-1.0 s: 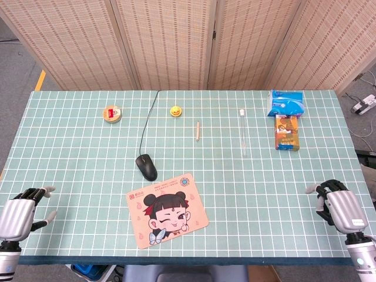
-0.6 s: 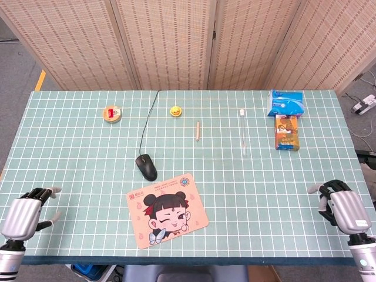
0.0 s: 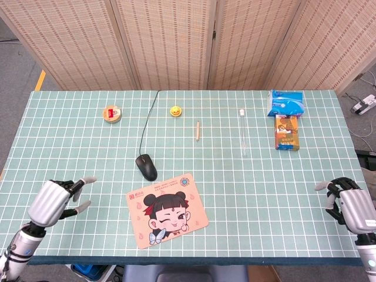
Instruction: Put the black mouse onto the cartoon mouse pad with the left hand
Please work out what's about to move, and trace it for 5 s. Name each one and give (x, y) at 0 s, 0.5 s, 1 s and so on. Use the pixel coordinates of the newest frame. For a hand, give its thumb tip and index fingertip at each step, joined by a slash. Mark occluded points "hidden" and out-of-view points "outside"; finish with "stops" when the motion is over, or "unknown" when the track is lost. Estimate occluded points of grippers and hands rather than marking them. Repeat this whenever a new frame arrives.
black wired mouse: (146, 167) (146, 167) (146, 167) (146, 167) (146, 167) (146, 167) (146, 168) (145, 169) (146, 176) (147, 187) (150, 198)
left robot hand: (89, 203)/(95, 179) (120, 192)/(135, 174) (140, 181)/(157, 169) (148, 181)/(166, 170) (147, 179)/(165, 166) (146, 178)/(163, 165) (146, 178)/(161, 165) (145, 179)/(160, 166) (146, 185)/(161, 173) (146, 197)/(162, 185) (150, 209)/(165, 198)
right robot hand: (332, 196)/(316, 189) (337, 196)/(319, 188) (338, 195)/(319, 188) (342, 192)/(324, 185) (343, 189)/(325, 183) (344, 188)/(326, 182) (345, 187)/(327, 182) (345, 188)/(327, 182) (345, 189)/(326, 183) (345, 192)/(326, 186) (350, 194)/(329, 187)

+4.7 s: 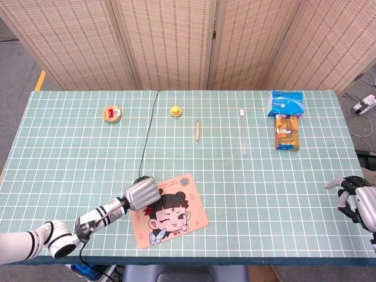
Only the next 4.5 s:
black wired mouse: (146, 192) (152, 203) (159, 207) (167, 209) stops
left robot hand: (146, 202)/(162, 190) (153, 214)/(168, 203) (160, 219)/(176, 208) (168, 221)/(185, 210) (168, 221)/(187, 211) (150, 216)/(164, 199) (128, 206)/(143, 191) (89, 202)/(99, 178) (61, 209)/(62, 181) (52, 213)/(51, 186)
right robot hand: (345, 193)/(326, 187) (352, 194)/(331, 187) (355, 195)/(334, 187) (357, 195)/(335, 187) (358, 195)/(336, 187) (354, 196)/(333, 188) (341, 197)/(321, 191) (334, 196)/(317, 190) (331, 194)/(316, 188) (330, 193)/(315, 187)

